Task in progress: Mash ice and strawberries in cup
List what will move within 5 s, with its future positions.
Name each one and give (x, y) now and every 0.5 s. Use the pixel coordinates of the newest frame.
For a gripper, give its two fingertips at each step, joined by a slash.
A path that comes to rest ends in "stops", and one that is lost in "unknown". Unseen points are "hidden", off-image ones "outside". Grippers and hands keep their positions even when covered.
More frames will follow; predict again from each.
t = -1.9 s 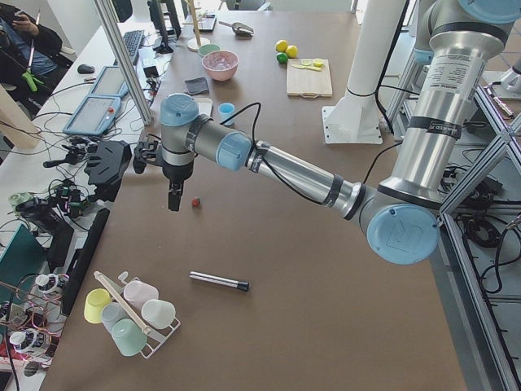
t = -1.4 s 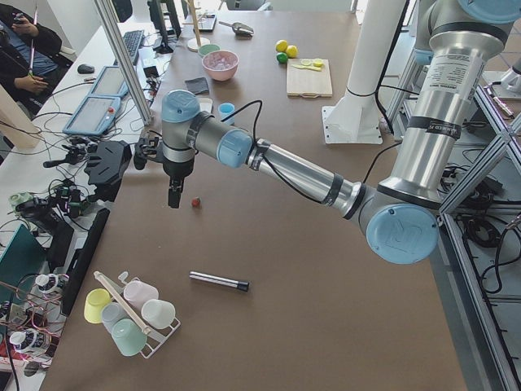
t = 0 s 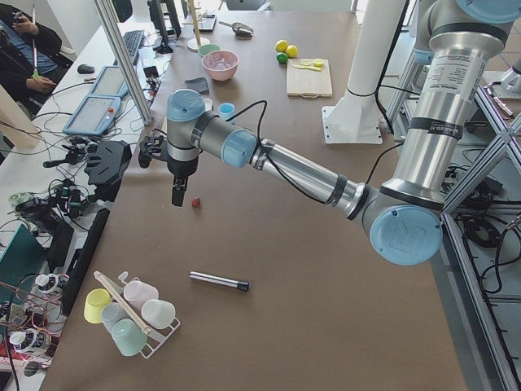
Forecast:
robot's right gripper: (240, 2)/outside (232, 7)/(230, 1) (225, 26)/(223, 19) (220, 46)/(219, 37) (216, 58)/(216, 49) (216, 63)/(215, 54) (216, 65)/(214, 55) (217, 67)/(215, 56) (218, 68)/(216, 57) (220, 69)/(218, 59) (221, 71)/(219, 61)

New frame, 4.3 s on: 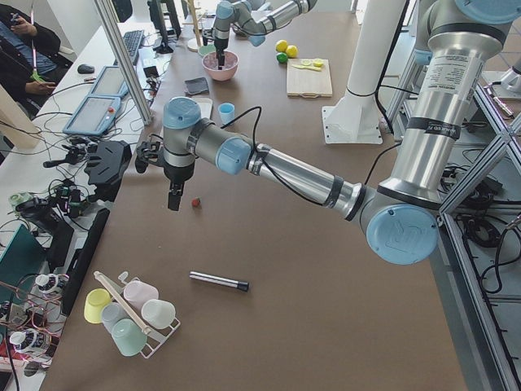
ice cube: (221, 68) (221, 68) (221, 68) (221, 68) (217, 65) (212, 62) (207, 58) (214, 74) (222, 92) (224, 99) (224, 102)
robot's left gripper: (175, 209)/(181, 185) (175, 209)/(181, 185) (175, 208)/(180, 184) (176, 208)/(181, 185) (177, 208)/(182, 185) (176, 206)/(182, 183) (173, 201)/(180, 178) stops
robot's right gripper: (219, 68)/(217, 58) (221, 70)/(219, 60) (221, 71)/(219, 62) (220, 69)/(220, 65) (218, 65)/(217, 61) (212, 55)/(212, 52) (206, 57)/(206, 54) (207, 71)/(207, 68) (220, 92)/(220, 88) (225, 100)/(225, 96) (223, 102)/(223, 98)

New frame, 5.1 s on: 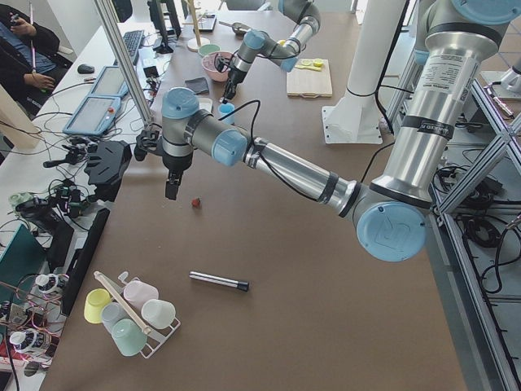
robot's left gripper: (173, 198)/(180, 175) (173, 198)/(180, 175) (173, 196)/(180, 173) (172, 190)/(180, 167) (174, 181)/(182, 158) (173, 175)/(182, 153) stops
robot's right gripper: (223, 102)/(222, 98) (222, 104)/(221, 97) (220, 97)/(218, 87) (219, 75)/(219, 67) (221, 58)/(223, 50) (221, 57)/(227, 49) (220, 63)/(226, 55) (222, 67)/(227, 60) (223, 68)/(227, 62) (223, 68)/(225, 65) (220, 61)/(222, 59)

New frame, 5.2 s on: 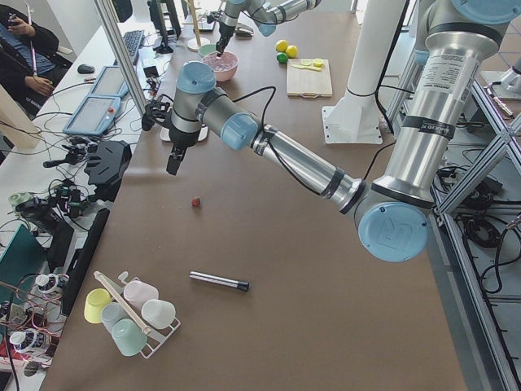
ice cube: (218, 56) (218, 67) (218, 77) (222, 88) (225, 98) hidden hidden hidden hidden hidden hidden
robot's left gripper: (173, 173)/(182, 151) (173, 172)/(182, 150) (176, 171)/(185, 148) (177, 170)/(186, 147) (177, 172)/(187, 149) (177, 173)/(186, 150) (177, 170)/(187, 147) (177, 163)/(187, 140) (172, 153)/(183, 131) (172, 147)/(184, 125) (171, 144)/(183, 122)
robot's right gripper: (217, 56)/(219, 54) (213, 58)/(215, 57) (217, 77)/(218, 74) (219, 91)/(220, 89) (219, 101)/(220, 98) (221, 105)/(222, 102) (223, 106)/(224, 99) (219, 92)/(221, 83) (215, 68)/(219, 61) (214, 53)/(220, 46) (217, 58)/(223, 51)

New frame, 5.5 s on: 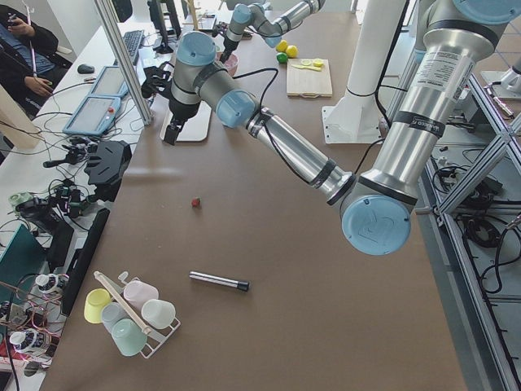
robot's right gripper: (220, 66)/(225, 59) (216, 69)/(221, 63) (215, 70)/(219, 64) (216, 68)/(217, 67) (214, 62)/(214, 62) (213, 63)/(215, 60) (212, 66)/(219, 57) (213, 69)/(220, 59) (214, 67)/(217, 63) (214, 64)/(216, 61) (211, 57)/(213, 54)

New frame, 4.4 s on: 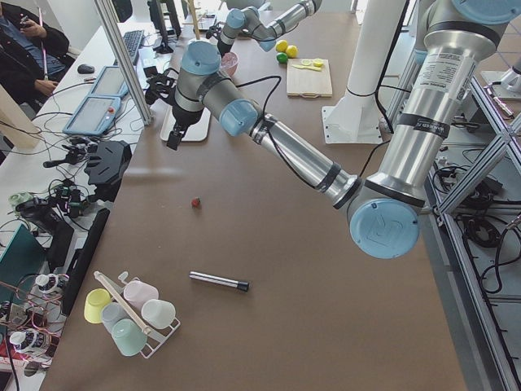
robot's left gripper: (174, 148)/(186, 126) (173, 148)/(186, 126) (176, 145)/(189, 124) (182, 141)/(194, 120) (184, 139)/(196, 118) (185, 139)/(196, 119) (185, 141)/(197, 120) (188, 143)/(200, 122) (188, 144)/(200, 123) (189, 144)/(201, 123) (188, 150)/(199, 129)
robot's right gripper: (214, 65)/(216, 62) (211, 58)/(214, 55) (211, 58)/(213, 56) (217, 72)/(218, 70) (223, 87)/(223, 84) (221, 96)/(222, 93) (225, 102)/(226, 99) (227, 104)/(228, 100) (226, 103)/(227, 100) (226, 104)/(226, 98) (226, 99)/(226, 89)

